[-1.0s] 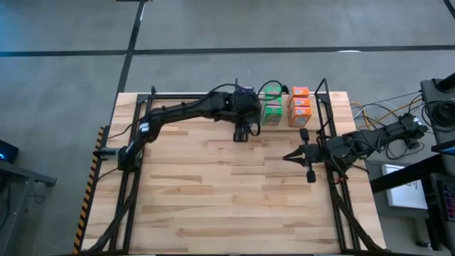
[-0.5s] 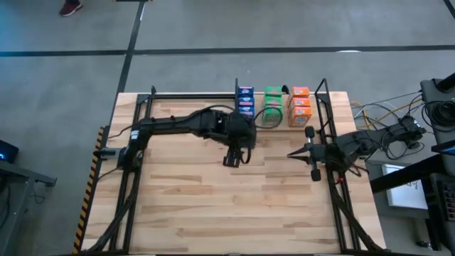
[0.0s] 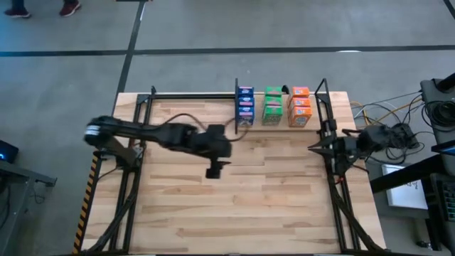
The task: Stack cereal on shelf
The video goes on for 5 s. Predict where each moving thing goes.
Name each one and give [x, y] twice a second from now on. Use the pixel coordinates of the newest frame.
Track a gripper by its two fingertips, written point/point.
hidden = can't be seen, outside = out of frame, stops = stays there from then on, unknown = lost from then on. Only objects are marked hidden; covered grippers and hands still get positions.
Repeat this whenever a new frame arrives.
robot's left gripper: [233, 149]/[232, 161] [202, 142]/[202, 154] [180, 141]/[180, 152] [175, 143]/[174, 154] [180, 146]/[180, 156] stops
robot's right gripper: [301, 152]/[301, 152] [303, 152]/[303, 151] [302, 152]/[302, 151] [300, 154]/[300, 154] [293, 155]/[293, 155] [289, 157]/[289, 156] stops

